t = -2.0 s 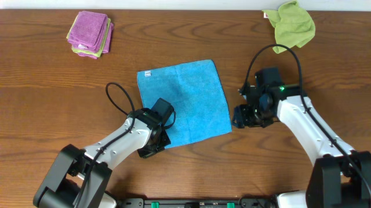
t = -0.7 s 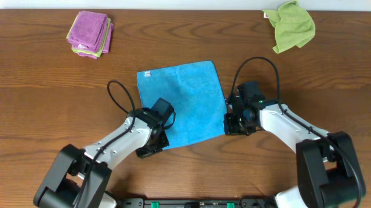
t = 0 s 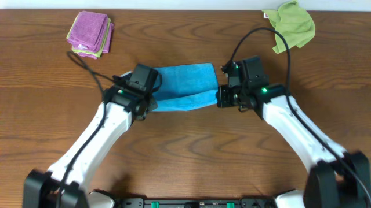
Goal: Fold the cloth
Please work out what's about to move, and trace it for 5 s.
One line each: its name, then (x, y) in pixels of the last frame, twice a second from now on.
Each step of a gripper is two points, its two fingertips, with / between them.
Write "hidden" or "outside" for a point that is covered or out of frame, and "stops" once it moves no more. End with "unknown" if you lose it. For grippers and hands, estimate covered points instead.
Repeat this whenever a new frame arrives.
blue cloth: (179, 88) (178, 80) (177, 75) (177, 79) (177, 79) (177, 79) (177, 79) (177, 79) (177, 80) (198, 78) (229, 75)
robot's left gripper: (142, 104)/(143, 104) (135, 71)/(135, 71) (143, 73)/(143, 73) (142, 86)/(142, 86) (137, 90)/(148, 86) (131, 63)/(153, 58) (148, 78)/(149, 78) (149, 82)/(149, 81) (149, 82)/(149, 82) (147, 67)/(147, 67) (134, 52)/(135, 52)
robot's right gripper: (216, 95)/(216, 95) (202, 56)/(202, 56) (209, 59)/(209, 59) (213, 73)/(213, 73) (203, 75)/(224, 76) (203, 54)/(223, 53) (211, 53)/(214, 52) (214, 63)/(231, 68) (203, 73)/(214, 77) (219, 79)/(219, 79) (244, 58)/(244, 58)

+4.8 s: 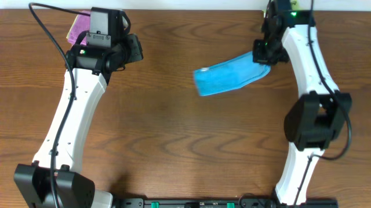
blue cloth: (231, 75) (225, 75) (224, 76) (223, 76) (223, 76) (223, 76) (223, 76) (216, 80) (201, 76) (165, 51) (100, 14)
robot's left gripper: (135, 48)/(135, 48) (134, 56)/(135, 56) (134, 56)/(135, 56) (133, 63)/(156, 58) (187, 78)/(204, 74) (192, 85)/(208, 78) (196, 85)/(213, 78) (197, 86)/(214, 80) (202, 88)/(202, 88) (164, 25)/(164, 25) outside
robot's right gripper: (261, 62)/(261, 62) (213, 75)/(213, 75) (211, 78)/(224, 74) (216, 72)/(216, 72) (248, 58)/(248, 58) (247, 62)/(247, 62) (244, 66)/(244, 66) (220, 72)/(220, 72) (225, 77)/(225, 77) (245, 66)/(245, 66) (246, 67)/(246, 67)

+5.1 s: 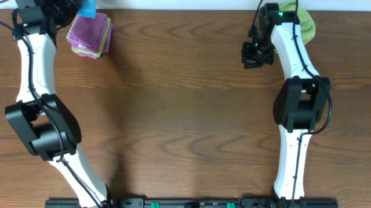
blue cloth: (83, 5) (86, 15) (86, 22) (85, 28) stops
robot's left gripper: outside (92, 14)/(92, 14) (86, 38)/(92, 18) (76, 45)/(83, 25) (58, 40)/(68, 19) (56, 56)/(77, 39) (75, 87)/(107, 82) (84, 166)/(117, 165) (86, 169)/(118, 165) (87, 172)/(118, 167) (72, 165)/(106, 161)
robot's right gripper: (245, 67)/(245, 67) (242, 67)/(242, 67) (240, 67)/(240, 67) (241, 69)/(241, 69) (241, 67)/(241, 67) (254, 56)/(254, 56) (278, 74)/(278, 74) (284, 166)/(287, 165) (268, 184)/(303, 169) stops

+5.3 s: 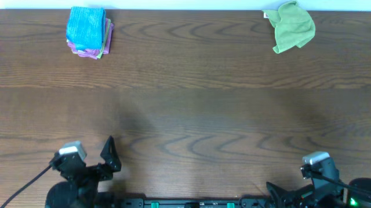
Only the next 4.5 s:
robot's left gripper: (82, 143)/(112, 138) (92, 139)/(118, 134) (96, 141)/(121, 135) stops
robot's right gripper: (268, 184)/(302, 169) (268, 184)/(302, 169) (268, 184)/(302, 169) (268, 184)/(302, 169) (269, 183)/(303, 169) (290, 153)/(334, 146) (262, 136)/(295, 132) (254, 145)/(283, 141) stops

